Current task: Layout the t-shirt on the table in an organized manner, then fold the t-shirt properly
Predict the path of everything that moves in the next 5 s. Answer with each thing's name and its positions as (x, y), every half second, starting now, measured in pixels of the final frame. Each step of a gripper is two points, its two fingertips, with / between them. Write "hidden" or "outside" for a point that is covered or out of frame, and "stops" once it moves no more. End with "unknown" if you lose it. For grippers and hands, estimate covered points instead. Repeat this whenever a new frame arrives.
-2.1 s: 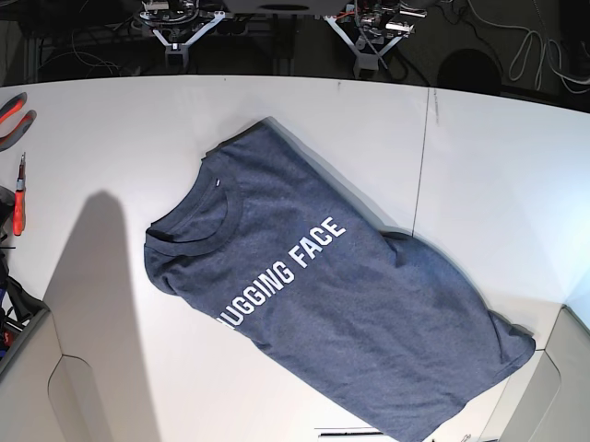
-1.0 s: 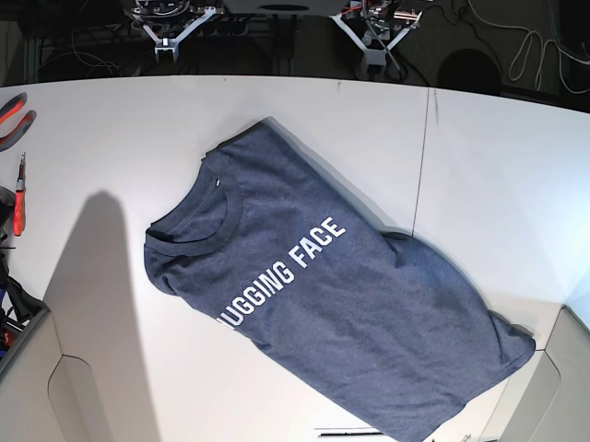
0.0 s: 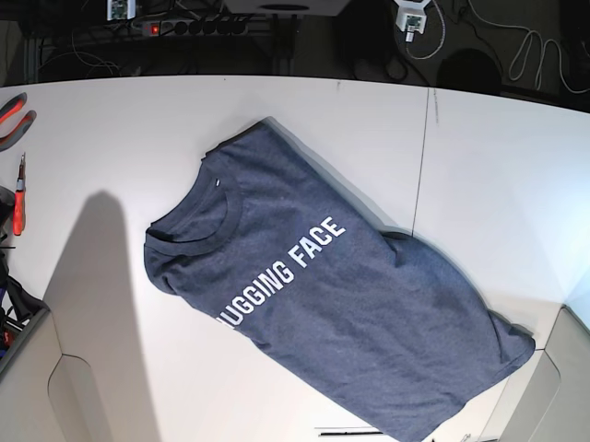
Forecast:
navy blue t-shirt: (334, 285) (334, 285) (334, 285) (334, 285) (336, 285) (326, 298) (300, 378) (310, 342) (256, 340) (224, 339) (239, 334)
robot's left gripper: outside (480, 35)/(479, 35) (540, 125)/(538, 124) (524, 180)/(523, 180) (525, 191)/(505, 188) (522, 188)/(502, 186) (525, 205)/(504, 203) (526, 221)/(506, 220) (500, 249)/(481, 247) (336, 330)/(335, 330) (361, 282)/(360, 282)
robot's right gripper: (137, 4)/(136, 4) (100, 44)/(100, 44) (82, 165)/(81, 166) (109, 287)/(80, 286) (200, 297)/(177, 289) (163, 330)/(161, 329) outside (294, 440)/(291, 440) (56, 439)/(53, 438) (102, 434)/(99, 433) (111, 427)/(108, 427)

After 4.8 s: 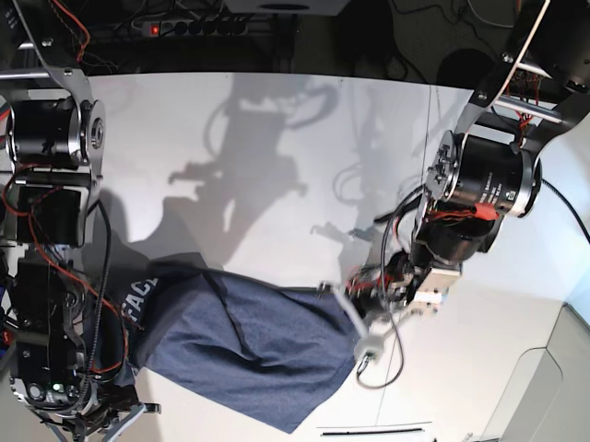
navy blue t-shirt: (226, 339) (258, 328) (304, 272) (306, 268) (307, 266) (299, 249) (306, 223) stops
robot's left gripper: (347, 305)/(346, 304) (401, 244)/(400, 244) (429, 157)/(428, 157) (475, 212)/(462, 208) (396, 301)/(394, 301) (377, 222)/(375, 222) (459, 292)/(443, 289) (463, 251)/(450, 257) (439, 263)/(427, 270) (432, 260)/(421, 267) (446, 253)/(432, 260)
robot's right gripper: (108, 427)/(105, 427) (112, 427)/(109, 426) (117, 396)/(114, 395) (116, 381)/(113, 381) (127, 382)/(124, 382) stops

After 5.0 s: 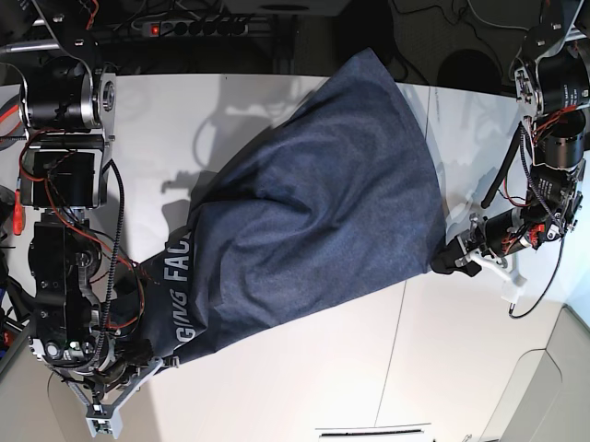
navy blue t-shirt: (305, 223) (311, 275) (298, 401) (298, 348) (273, 273) (277, 261) (278, 256) (278, 252) (281, 245) (293, 239) (293, 239)
robot's left gripper: (446, 253)/(432, 260) (449, 320)/(448, 321) outside (494, 308)/(494, 309) (508, 227)/(508, 227) (511, 213)/(508, 220) (502, 241)/(499, 245) (461, 187)/(461, 188) (478, 171)/(477, 172) (498, 171)/(498, 172) (498, 172)/(497, 172)
robot's right gripper: (128, 383)/(125, 382) (129, 397)/(126, 397) outside (171, 304)/(168, 305) (108, 220)/(105, 221) (128, 216)/(109, 223) (127, 264)/(120, 267) (97, 216)/(97, 216) (101, 170)/(101, 170) (81, 174)/(81, 174) (108, 147)/(108, 147)

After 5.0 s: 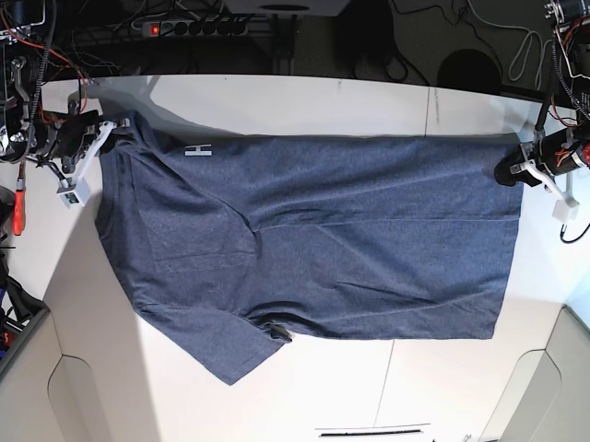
navy blue t-shirt: (293, 239) (290, 238) (273, 227) (273, 227) (282, 220) (291, 214) stops
robot's left gripper: (498, 172)/(497, 172) (498, 173)/(497, 173) (507, 172)/(507, 172) (493, 192)/(492, 192) (476, 164)/(475, 164) (502, 137)/(501, 137) (503, 136)/(503, 136) (516, 170)/(515, 170) (518, 202)/(508, 202) (512, 215)/(500, 215) (514, 219)/(499, 220)
robot's right gripper: (108, 147)/(108, 147) (89, 151)/(89, 151) (66, 148)/(66, 148) (74, 146)/(74, 146) (78, 145)/(78, 145) (90, 142)/(90, 142) (96, 138)/(96, 138) (94, 186)/(94, 186) (90, 301)/(66, 304) (117, 317)/(91, 316) (136, 283)/(113, 279)

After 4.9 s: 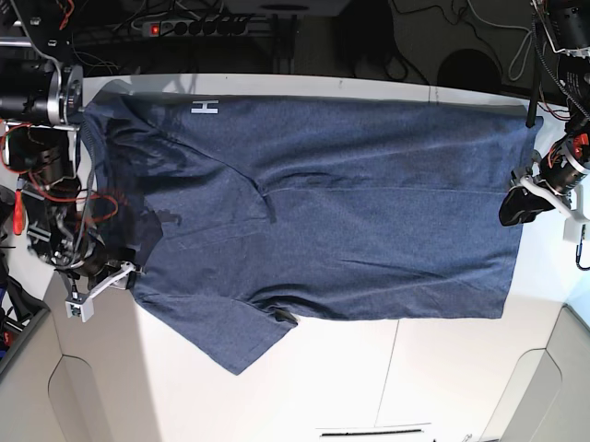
robot's left gripper: (513, 216)/(498, 217) (536, 252)/(520, 255) (541, 293)/(529, 304) (528, 261)/(517, 273) (515, 269)/(505, 278) (508, 271)/(499, 281) (512, 272)/(504, 278) (523, 262)/(508, 269) (534, 260)/(519, 267) (531, 266)/(516, 281) (516, 263)/(501, 279)
robot's right gripper: (130, 286)/(107, 282) (141, 286)/(140, 285) stops

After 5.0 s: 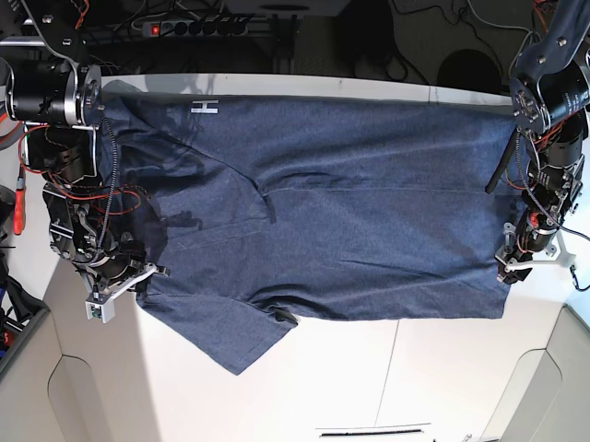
navy blue t-shirt: (296, 215) (297, 215) (301, 214) (301, 198) (300, 181) (297, 169) (292, 161) (290, 152) (290, 145) stops
robot's left gripper: (516, 263)/(501, 279) (497, 269)/(496, 270) (504, 273)/(503, 274) (518, 253)/(517, 254) (527, 232)/(525, 233) (512, 205)/(511, 205) (511, 195)/(509, 195) (532, 198)/(531, 198) (527, 170)/(520, 174) (536, 172)/(523, 180) (539, 174)/(525, 182)
robot's right gripper: (142, 282)/(141, 281) (142, 282)/(141, 281) (152, 280)/(150, 280) (140, 277)/(138, 277) (126, 233)/(125, 234) (121, 197)/(120, 197) (110, 183)/(109, 184) (96, 175)/(95, 176) (105, 157)/(84, 161) (95, 199)/(74, 203) (95, 265)/(72, 268)

